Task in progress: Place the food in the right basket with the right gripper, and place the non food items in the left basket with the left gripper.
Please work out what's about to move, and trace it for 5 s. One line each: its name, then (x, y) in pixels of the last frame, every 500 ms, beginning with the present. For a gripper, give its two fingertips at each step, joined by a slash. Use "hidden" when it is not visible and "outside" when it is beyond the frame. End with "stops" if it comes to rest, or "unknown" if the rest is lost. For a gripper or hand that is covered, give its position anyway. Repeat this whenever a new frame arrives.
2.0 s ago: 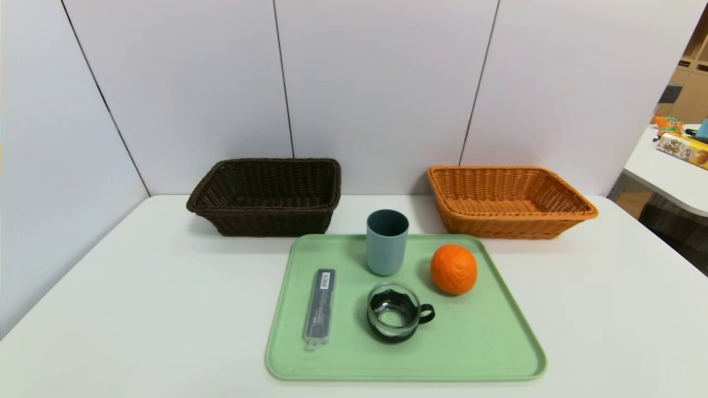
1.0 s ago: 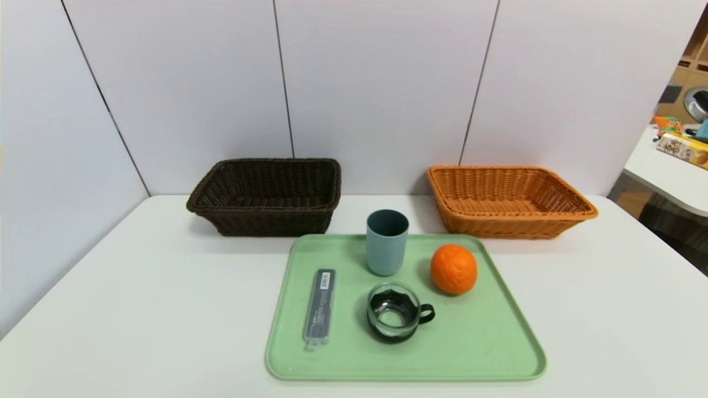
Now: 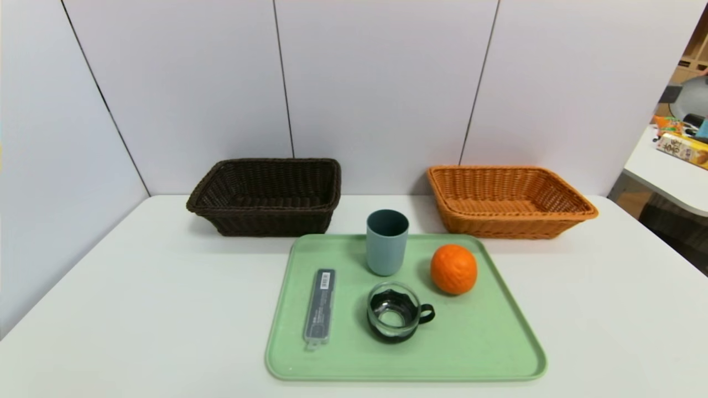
robot's left gripper: outside outside outside (63, 194)/(117, 209) (165, 240)/(217, 252) (190, 262)/(242, 277) (186, 269)/(238, 285) (178, 276)/(230, 293) (170, 273)/(223, 291) (165, 272)/(219, 290) (163, 272)/(217, 290)
robot's right gripper: outside outside outside (652, 207)/(696, 177) (504, 259)/(549, 230) (484, 286)/(530, 257) (482, 261)/(532, 242) (501, 282)/(559, 269) (465, 267)/(516, 253) (450, 267)/(499, 252) (435, 273)/(482, 257)

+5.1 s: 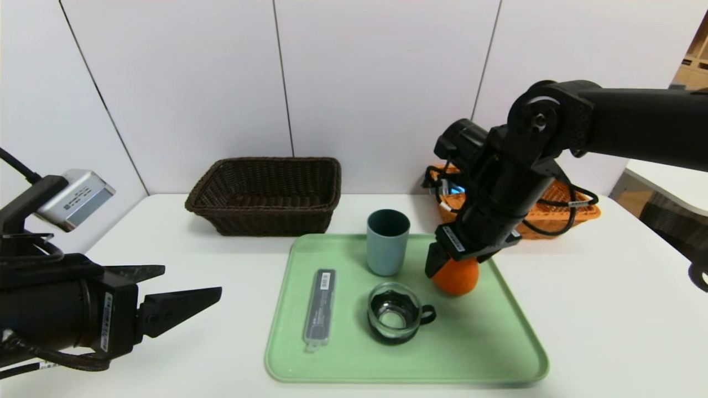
orange fruit: (454, 270) (456, 270) (456, 270) (456, 270) (458, 267) (465, 251) (489, 204) (506, 156) (511, 158) (513, 164) (506, 178)
robot's left gripper: (163, 272)/(217, 290) (159, 271)/(214, 290) (153, 273)/(208, 292) (153, 271)/(208, 291) (154, 271)/(208, 291) (153, 271)/(207, 291) (153, 268)/(207, 290) (150, 270)/(205, 292) stops
robot's right gripper: (434, 276)/(481, 259) (436, 280)/(482, 264) (434, 285)/(479, 269) (433, 286)/(476, 270) (441, 282)/(471, 270) (441, 267)/(472, 254) (478, 215)/(511, 200) (488, 165)/(521, 157) (490, 160)/(521, 154) (497, 171)/(527, 167) (489, 187)/(517, 182)

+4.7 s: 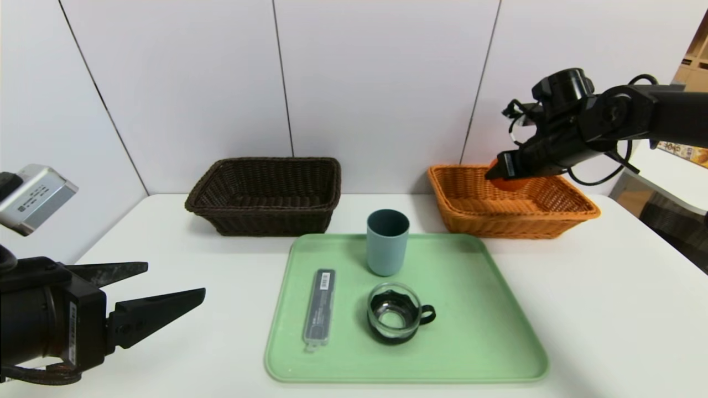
orange fruit: (509, 171) (502, 184) (482, 191) (493, 199) (495, 200) (490, 198) stops
robot's left gripper: (146, 269)/(201, 291) (146, 270)/(200, 292) (147, 269)/(201, 291) (147, 270)/(201, 292) (146, 268)/(201, 290) (143, 270)/(197, 293) (139, 282)/(193, 306) (187, 256)/(239, 286) (264, 223)/(324, 250) (309, 213)/(375, 237) (325, 205)/(393, 225)
robot's right gripper: (493, 178)/(522, 174) (489, 190)/(516, 185) (485, 191)/(521, 185) (489, 186)/(529, 179) (519, 156)/(566, 148) (596, 171)/(651, 164) (639, 229)/(693, 214) (648, 239)/(701, 221) (646, 250)/(699, 230) (643, 258)/(696, 237) (641, 266)/(692, 242)

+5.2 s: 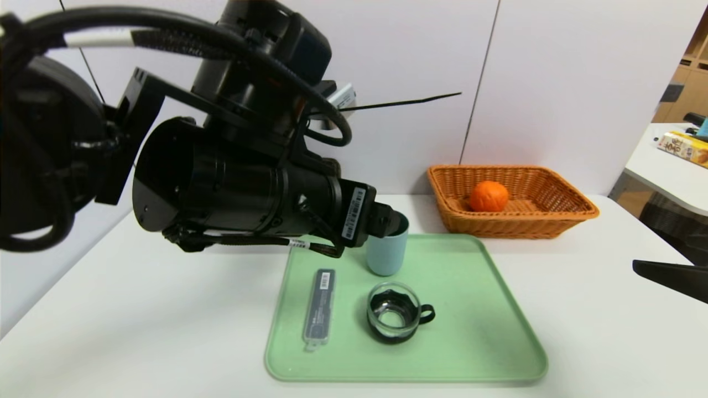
robot's left gripper: (326, 201)/(396, 221) (312, 206)/(382, 233) (331, 207)/(393, 227) (333, 201)/(392, 218) (331, 197)/(393, 210) (335, 211)/(401, 224) (344, 207)/(415, 223) (341, 230)/(412, 255) (330, 246)/(397, 276) (351, 241)/(423, 265) (352, 271)/(422, 300)
robot's right gripper: (639, 268)/(690, 243) (637, 273)/(687, 246) (638, 281)/(688, 253) (639, 291)/(689, 261) (638, 295)/(688, 263) (637, 298)/(687, 265) (642, 305)/(691, 271) (644, 315)/(693, 279) (648, 317)/(698, 280) (648, 324)/(697, 285) (648, 329)/(697, 290)

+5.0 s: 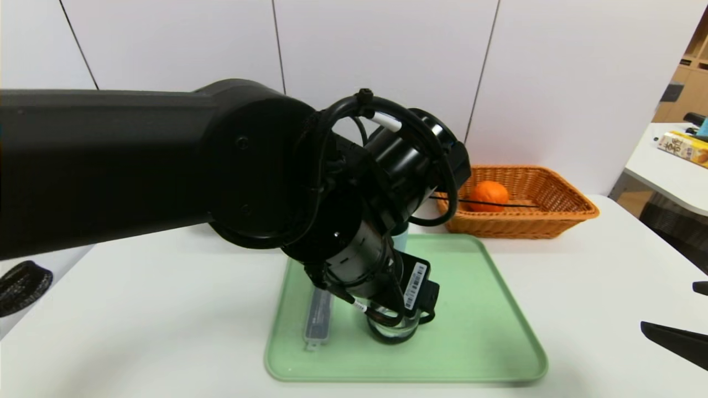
glass cup with black handle: (396, 313) (396, 313) (396, 313) (396, 313) (396, 314) (397, 315) (397, 314) (404, 298) (372, 248) (331, 189) (293, 140)
robot's left gripper: (352, 271)/(422, 300) (350, 271)/(416, 295) (346, 277)/(407, 296) (346, 283)/(405, 301) (348, 288)/(403, 305) (368, 296)/(381, 300) (372, 298)/(374, 299) (377, 282)/(380, 283) (364, 236)/(367, 237) (298, 147)/(301, 148) (273, 132)/(275, 133)
robot's right gripper: (648, 329)/(697, 290) (647, 332)/(695, 292) (647, 335)/(695, 294) (647, 338)/(696, 296) (647, 342)/(695, 299) stops

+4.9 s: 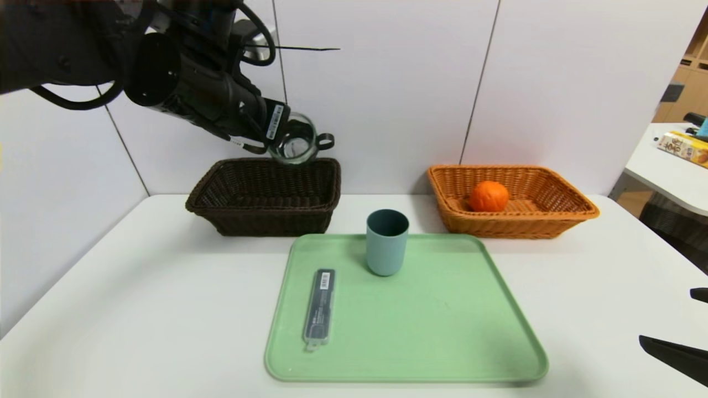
glass cup with black handle: (294, 138) (284, 155) (289, 169) (290, 181) (290, 187) (288, 189) (285, 197) stops
robot's left gripper: (275, 128)/(277, 129) (265, 146)/(267, 147) (271, 162)/(273, 162) (273, 175)/(275, 175) (273, 182)/(275, 182) (272, 183)/(273, 183) (261, 181)/(281, 185) (252, 174)/(286, 181) (246, 159)/(289, 168) (261, 143)/(316, 156) (273, 161)/(343, 174)

